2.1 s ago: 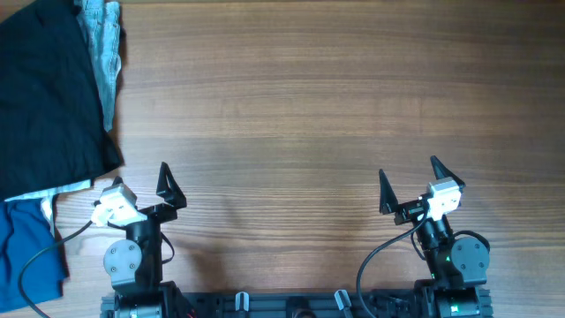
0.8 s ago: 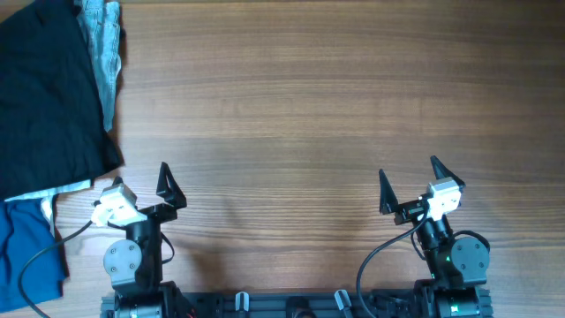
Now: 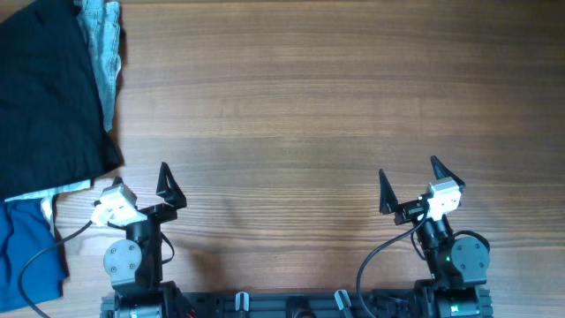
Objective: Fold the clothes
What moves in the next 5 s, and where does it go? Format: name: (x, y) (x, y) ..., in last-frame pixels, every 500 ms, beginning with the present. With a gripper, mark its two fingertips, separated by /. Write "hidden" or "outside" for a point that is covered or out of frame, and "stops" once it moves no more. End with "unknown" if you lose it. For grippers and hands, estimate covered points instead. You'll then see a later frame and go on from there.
robot's left gripper: (121, 177)/(164, 164) (122, 173)/(165, 162) (114, 148)/(160, 137) (103, 92)/(148, 70) (66, 81)/(112, 58) (61, 119)/(101, 101) (82, 118)/(93, 114) (146, 78)/(146, 78) (140, 62)/(170, 57) (102, 159)/(122, 150) (87, 168)/(112, 156)
robot's right gripper: (383, 170)/(430, 157) (388, 165)/(437, 153) (397, 119)/(451, 106) (354, 39)/(393, 22) (351, 40)/(388, 26) (351, 46)/(382, 36) (351, 39)/(383, 29) (358, 24)/(381, 18) (363, 27)/(391, 22) (362, 32)/(390, 27) (359, 38)/(387, 35)

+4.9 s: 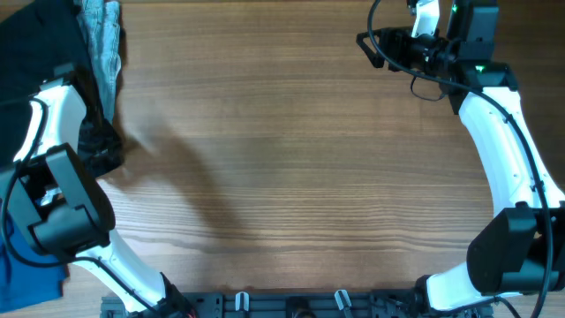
black shorts: (46, 102) (46, 102) (46, 102) (52, 100) (173, 95) (278, 119) (284, 126) stops
robot's left gripper: (90, 170)/(112, 160) (89, 157)/(105, 149) (97, 164)/(106, 160) (116, 132)/(116, 132) (304, 66)/(304, 66) (411, 122)/(411, 122) (361, 88)/(399, 100) (193, 76)/(235, 61) (178, 91)/(220, 74) stops
robot's right gripper: (359, 39)/(387, 35) (359, 38)/(387, 34) (359, 38)/(387, 34) (361, 29)/(388, 24) (446, 3)/(476, 6) (501, 5)/(533, 13) outside/(538, 6) outside (293, 54)/(311, 53) (294, 37)/(314, 25) (276, 61)/(293, 49)

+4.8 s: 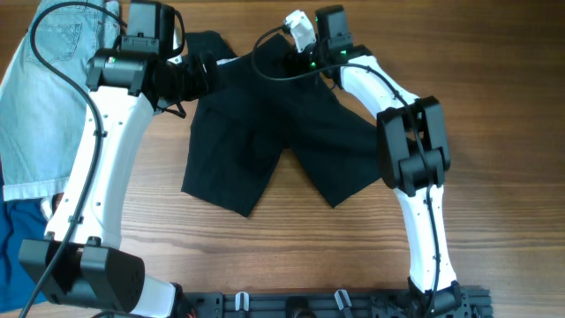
black shorts: (284, 126) (284, 126) (284, 126) (340, 104) (343, 106) (346, 109) (348, 110) (348, 110) (347, 112) (346, 117) (345, 119)
robot's left gripper: (175, 94)/(219, 77) (175, 95)/(219, 78) (175, 95)/(219, 78) (175, 92)/(219, 75) (176, 90)/(219, 73) (175, 83)/(218, 66) stops
robot's right gripper: (274, 63)/(291, 51) (278, 53)/(296, 41) (289, 56)/(291, 55) outside (443, 21)/(463, 30) (430, 78)/(470, 99) (430, 151)/(469, 176) (433, 169)/(461, 194) (434, 198)/(434, 198) (412, 200)/(425, 213) (446, 105)/(478, 129)

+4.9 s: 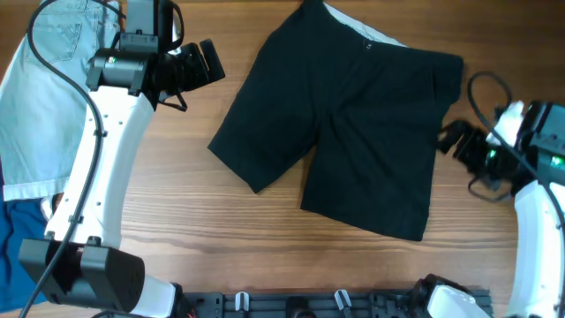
black shorts: (345, 119) (345, 119) (361, 122) (397, 129) (403, 130) (403, 129) (367, 119) (320, 106) (320, 106) (317, 106) (297, 106)
robot's left gripper: (175, 81)/(218, 64) (176, 77)/(219, 61) (182, 84)/(223, 67) (214, 89)/(254, 78) (247, 106)/(281, 100) (278, 115)/(283, 115) (209, 56)/(211, 55) (191, 80)/(228, 69) (206, 128)/(244, 128) (220, 143)/(247, 150) (217, 158)/(217, 158)
robot's right gripper: (437, 129)/(470, 154) (442, 58)/(473, 75) (443, 68)/(444, 68) (518, 100)/(521, 105) (520, 69)/(540, 93) (498, 64)/(521, 86) (448, 57)/(473, 73) (430, 61)/(462, 77) stops

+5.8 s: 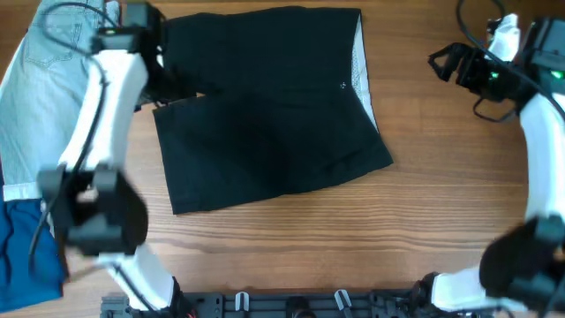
black shorts: (267, 107) (267, 107) (267, 107) (267, 107) (267, 107) (267, 108) (282, 110) (298, 119) (306, 115) (312, 104) (312, 99)
robot's left gripper: (145, 107)/(188, 97) (178, 161)/(206, 130) (197, 227)/(211, 195) (187, 220)/(196, 193) (193, 202)/(193, 202) (192, 202)/(192, 202) (180, 157)/(180, 156) (176, 148)/(176, 147) (210, 86)/(210, 85) (215, 55)/(215, 55) (169, 47)/(195, 14)
robot's right gripper: (431, 59)/(464, 74) (398, 92)/(434, 117) (371, 126)/(407, 147) (365, 135)/(401, 154) (358, 155)/(386, 175) (373, 161)/(373, 161) (415, 153)/(415, 153) (436, 155)/(436, 155) (424, 117)/(424, 117) (422, 94)/(422, 94) (412, 44)/(444, 62)

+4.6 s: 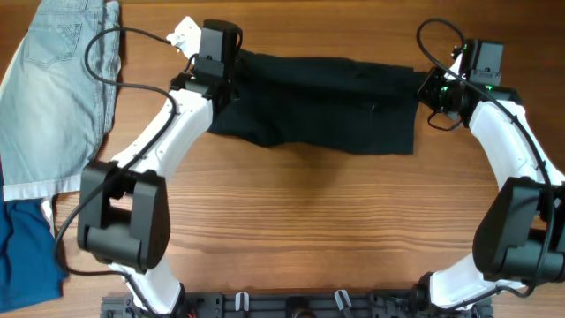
black shorts: (313, 102) (312, 98) (310, 95) (308, 92) stops
robot's left gripper: (217, 52)/(217, 52) (168, 46)/(196, 13) (218, 54)/(251, 42) (268, 58)/(268, 58) (302, 67)/(302, 67) (279, 56)/(279, 56) (180, 43)/(181, 42) (179, 48)/(184, 46) (206, 62)/(211, 61) (216, 79)/(224, 79) (210, 76)/(232, 74)
robot's right gripper: (424, 89)/(424, 89) (409, 43)/(442, 61) (366, 56)/(389, 56) (352, 63)/(352, 63) (349, 60)/(349, 60) (349, 61)/(350, 61) (349, 63)/(350, 63) (344, 56)/(380, 59) (368, 82)/(401, 90) (379, 81)/(415, 91) (384, 98)/(418, 109)

